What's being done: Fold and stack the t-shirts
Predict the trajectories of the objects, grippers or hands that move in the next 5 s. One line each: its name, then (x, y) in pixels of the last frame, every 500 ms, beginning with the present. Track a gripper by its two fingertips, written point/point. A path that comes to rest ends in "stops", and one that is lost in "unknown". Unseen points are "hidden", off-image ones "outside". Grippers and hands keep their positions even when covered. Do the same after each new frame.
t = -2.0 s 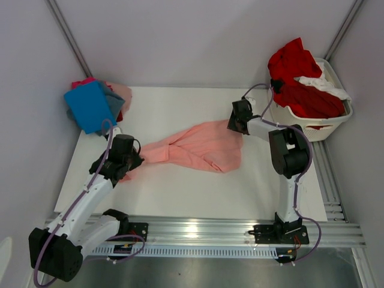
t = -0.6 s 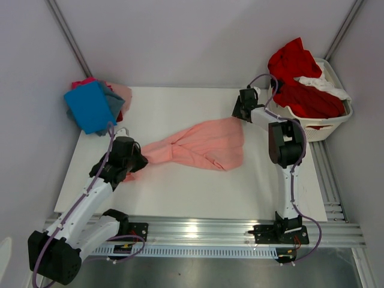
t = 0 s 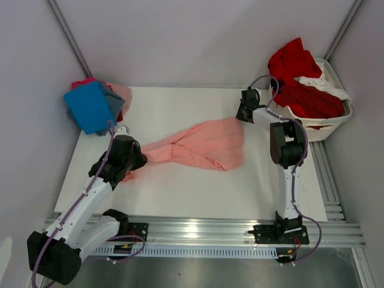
salmon pink t-shirt: (197, 148) (197, 148) (196, 148) (196, 148) (196, 149) (219, 130) (213, 122) (204, 115) (211, 107) (207, 121) (194, 152)
robot's left gripper: (145, 158)/(145, 158) (142, 148)/(142, 148) (143, 152)/(143, 152) (144, 152)/(144, 152) (145, 153)/(145, 153) (139, 146)/(139, 146) (132, 139)/(132, 139) (124, 91)/(124, 91) (124, 69)/(124, 69) (104, 99)/(104, 99) (46, 125)/(46, 125)
robot's right gripper: (240, 118)/(240, 118) (250, 108)/(250, 108) (239, 114)/(250, 117) (229, 116)/(238, 118) (230, 118)/(230, 118) (272, 91)/(272, 91) (288, 78)/(288, 78) (276, 68)/(276, 68) (296, 46)/(296, 46) (309, 81)/(309, 81) (348, 93)/(348, 93)

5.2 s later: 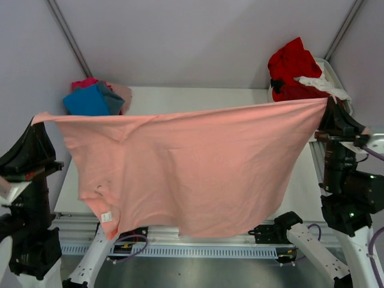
salmon pink t-shirt: (188, 164) (192, 150) (204, 138) (202, 130) (199, 120) (191, 135) (191, 152) (207, 134) (207, 127) (206, 132) (205, 136)
folded blue t-shirt: (89, 110) hidden (92, 122) stops
robot's left gripper: (38, 112)/(38, 112) (139, 91)/(139, 91) (139, 89)/(139, 89) (138, 92)/(138, 92) (96, 42)/(96, 42) (37, 125)/(37, 125) (108, 50)/(108, 50) (144, 78)/(144, 78) (146, 82)/(146, 82) (148, 97)/(148, 97) (146, 107)/(146, 107)
robot's right gripper: (332, 94)/(332, 94) (292, 112)/(292, 112) (281, 94)/(281, 94) (282, 90)/(282, 90) (330, 58)/(330, 58) (362, 95)/(362, 95) (298, 80)/(298, 80) (282, 91)/(282, 91) (279, 86)/(279, 86) (267, 93)/(267, 93) (275, 101)/(275, 101)

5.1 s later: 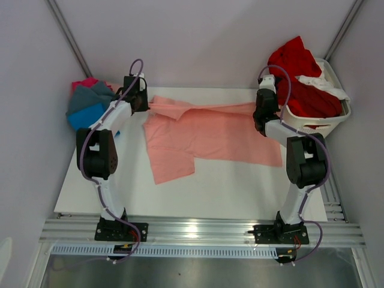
salmon pink t-shirt: (205, 137) (205, 139) (205, 140) (205, 140) (205, 140) (205, 140) (205, 140) (205, 140) (203, 141) (198, 146) (192, 149)
robot's left gripper: (145, 108)/(145, 108) (144, 115)/(144, 115) (141, 119)/(141, 119) (135, 128)/(148, 124) (141, 132)/(153, 127) (154, 142)/(166, 138) (150, 171)/(163, 166) (154, 179)/(167, 174) (162, 180)/(162, 180) (148, 179)/(148, 179) (131, 175)/(131, 175)
robot's right gripper: (277, 100)/(277, 100) (278, 107)/(278, 107) (278, 114)/(278, 114) (272, 117)/(283, 118) (265, 115)/(278, 117) (249, 127)/(262, 129) (255, 148)/(269, 152) (257, 152)/(271, 158) (261, 152)/(275, 159) (264, 159)/(277, 166) (261, 166)/(273, 173)

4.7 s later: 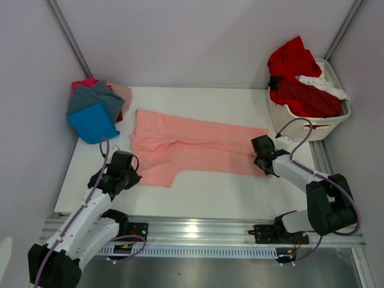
robot's left gripper: (137, 178)/(137, 178) (131, 175)/(131, 175) (133, 176)/(133, 176) (129, 181)/(144, 169) (131, 164)/(143, 153) (137, 140)/(141, 136) (145, 138)/(145, 138) (149, 139)/(149, 139) (151, 142)/(152, 140) (153, 144)/(156, 142) (155, 144)/(155, 144)
robot's right gripper: (264, 163)/(277, 170) (257, 173)/(269, 179) (258, 182)/(265, 186) (248, 161)/(259, 165) (242, 156)/(252, 159) (242, 153)/(252, 157) (243, 145)/(247, 146) (235, 140)/(240, 142) (239, 143)/(249, 146) (240, 151)/(251, 153) (243, 153)/(244, 153)

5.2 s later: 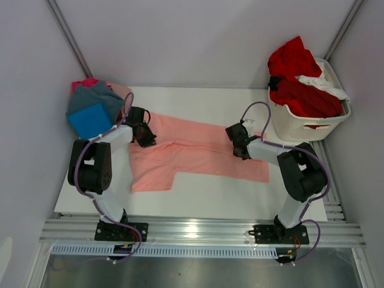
robot's left gripper: (156, 144)/(156, 144) (155, 146)/(155, 146) (156, 148)/(156, 148) (156, 148)/(156, 148) (156, 152)/(156, 152) (154, 156)/(154, 156) stops
robot's right gripper: (243, 152)/(243, 152) (245, 145)/(251, 146) (252, 149)/(264, 152) (252, 153)/(264, 156) (260, 158)/(260, 158) (257, 143)/(262, 145) (255, 158)/(264, 161) (260, 157)/(260, 157) (266, 135)/(266, 135) (269, 119)/(269, 119) (269, 138)/(269, 138)

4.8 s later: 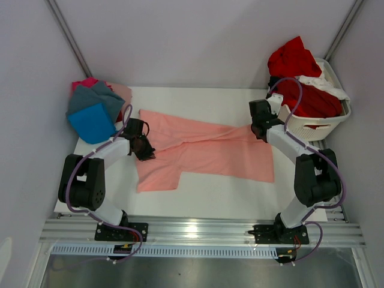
salmon pink t-shirt: (199, 150) (198, 150) (198, 151) (198, 151) (198, 151) (199, 151) (201, 152) (204, 153) (203, 154) (201, 156) (200, 158)
robot's left gripper: (154, 157)/(154, 157) (154, 158)/(154, 158) (153, 158)/(153, 158) (152, 153)/(152, 153) (157, 146)/(157, 146) (153, 156)/(154, 155) (140, 153)/(143, 151) (144, 142)/(151, 136) (147, 144)/(151, 140) (139, 145)/(139, 145) (131, 150)/(140, 143)
robot's right gripper: (269, 126)/(269, 126) (269, 145)/(269, 145) (262, 153)/(274, 157) (253, 136)/(257, 137) (227, 132)/(227, 132) (224, 132)/(224, 133) (232, 137)/(234, 138) (232, 138)/(234, 139) (230, 139)/(233, 139) (230, 139)/(232, 140) (227, 140)/(230, 141)

